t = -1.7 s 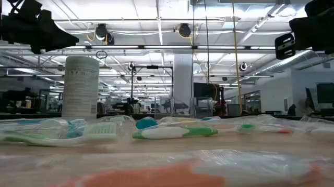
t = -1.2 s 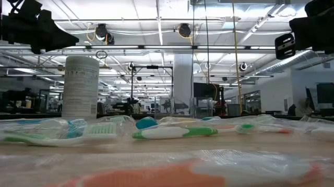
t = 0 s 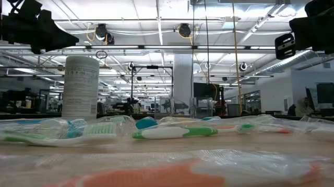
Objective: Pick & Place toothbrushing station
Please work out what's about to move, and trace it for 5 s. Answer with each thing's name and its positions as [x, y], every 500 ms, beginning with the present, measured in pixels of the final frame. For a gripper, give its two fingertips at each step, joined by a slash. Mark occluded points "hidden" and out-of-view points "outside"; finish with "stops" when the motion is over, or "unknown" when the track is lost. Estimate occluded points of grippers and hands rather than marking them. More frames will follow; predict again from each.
wrapped blue toothbrush: [46, 122] [46, 122] [46, 122] [46, 122] [46, 122] [46, 122] [46, 122] [46, 122] [82, 107] [126, 87] [162, 74]
robot's left gripper: [76, 42]/[79, 39] [76, 42]/[79, 39] [76, 42]/[79, 39] [78, 45]/[80, 41] [89, 37]/[90, 33] [84, 76]/[84, 79] [80, 106]/[78, 107] [72, 128]/[69, 132] [118, 84]/[118, 84] [159, 8]/[161, 6] [167, 53]/[169, 52]
robot's right gripper: [293, 27]/[293, 27] [293, 27]/[293, 27] [293, 27]/[293, 27] [293, 27]/[293, 27] [293, 27]/[293, 27] [293, 29]/[293, 29] [293, 33]/[293, 33] [292, 39]/[292, 39] stops

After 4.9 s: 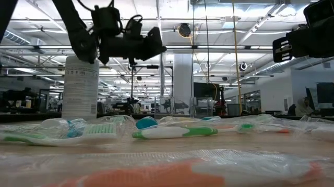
wrapped blue toothbrush: [162, 72] [165, 83] [169, 94] [170, 99] stops
robot's left gripper: [166, 49]/[167, 48] [168, 70]/[170, 68] [160, 67]/[166, 66] [142, 51]/[146, 49] [116, 66]/[115, 60] [101, 87]/[97, 81] [97, 91]/[91, 85] [102, 87]/[95, 82] stops
robot's right gripper: [292, 40]/[291, 40] [292, 40]/[291, 40] [292, 40]/[291, 40] [292, 40]/[291, 40] [292, 40]/[291, 40] [290, 29]/[290, 29] [283, 1]/[283, 1] [245, 28]/[245, 28] [223, 78]/[224, 78] [254, 113]/[259, 114] [260, 126]/[265, 126]

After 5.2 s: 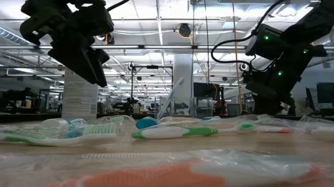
second wrapped blue toothbrush: [268, 120] [257, 114] [235, 86] [209, 56] [199, 74] [201, 86] [203, 97] [201, 98] [199, 99] stops
robot's left gripper: [104, 86]/[95, 82] [104, 86]/[95, 82] [108, 82]/[101, 77] [116, 75]/[110, 68] [115, 76]/[110, 68] [116, 75]/[109, 69] [116, 75]/[110, 68] [116, 75]/[110, 68] [119, 72]/[113, 65] [135, 91]/[141, 82] [142, 126]/[152, 117]
robot's right gripper: [259, 127]/[261, 127] [245, 114]/[245, 114] [216, 69]/[216, 69] [208, 26]/[208, 26] [195, 57]/[195, 57] [195, 77]/[195, 77] [204, 82]/[205, 82] [204, 81]/[208, 80] [206, 60]/[212, 59] [208, 45]/[213, 47] [208, 46]/[213, 47]

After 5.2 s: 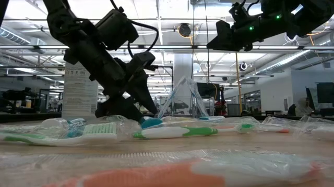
small blue mouthwash bottle: [151, 124] [153, 124] [154, 124] [163, 123] [169, 123] [177, 101] [183, 71] [179, 80] [179, 94] [181, 104] [182, 104]
robot's left gripper: [146, 123]/[155, 113] [159, 90]/[155, 88] [161, 99]/[147, 104] [157, 125]/[141, 130] [157, 124]/[144, 128] [163, 101]/[158, 104] [180, 59]/[176, 63] [180, 68]/[176, 71] [180, 84]/[174, 88] [187, 82]/[177, 90] [188, 51]/[186, 58]

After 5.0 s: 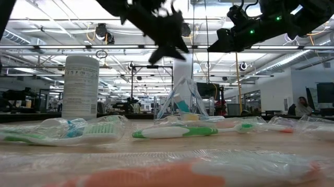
robot's left gripper: [188, 51]/[186, 58] [153, 13]/[154, 13] [138, 31]/[138, 29] [169, 67]/[170, 67] [180, 91]/[180, 91] [175, 94]/[175, 94] [178, 92]/[178, 92] [178, 93]/[178, 93] [185, 95]/[185, 95] [185, 82]/[186, 83] [187, 93]/[190, 92]
robot's right gripper: [209, 50]/[213, 49] [204, 47]/[208, 48] [188, 63]/[192, 63] [201, 85]/[206, 84] [207, 92]/[211, 90] [208, 97]/[213, 95] stops

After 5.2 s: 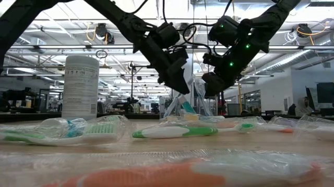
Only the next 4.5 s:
wrapped blue toothbrush: [177, 98] [176, 98] [176, 98] [177, 98] [177, 98] [174, 98] [169, 98] [165, 98] [161, 98] [157, 98]
second wrapped blue toothbrush: [203, 98] [203, 98] [202, 98] [202, 98] [202, 98] [200, 98] [196, 98] [192, 98] [187, 98] [183, 98]
small blue mouthwash bottle: [187, 106] [186, 106] [186, 106] [187, 105] [183, 100] [180, 97] [178, 97] [173, 97] [168, 98] [164, 99]
clear acrylic toothbrush holder: [189, 109] [188, 109] [188, 109] [188, 109] [188, 109] [185, 109] [180, 109] [175, 109] [170, 109] [165, 109]
robot's left gripper: [185, 94]/[188, 93] [178, 100]/[180, 100] [179, 99]/[181, 99] [182, 97]/[184, 97] [179, 87]/[180, 86] [176, 83]/[175, 84] [172, 85]/[170, 85] [163, 87]/[161, 87] [161, 87]/[158, 87] [162, 85]/[158, 87]
robot's right gripper: [208, 98]/[213, 96] [213, 85]/[217, 84] [214, 82]/[217, 81] [214, 82]/[217, 81] [214, 82]/[217, 81] [213, 82]/[217, 81] [213, 82]/[217, 81] [216, 87]/[220, 85] stops

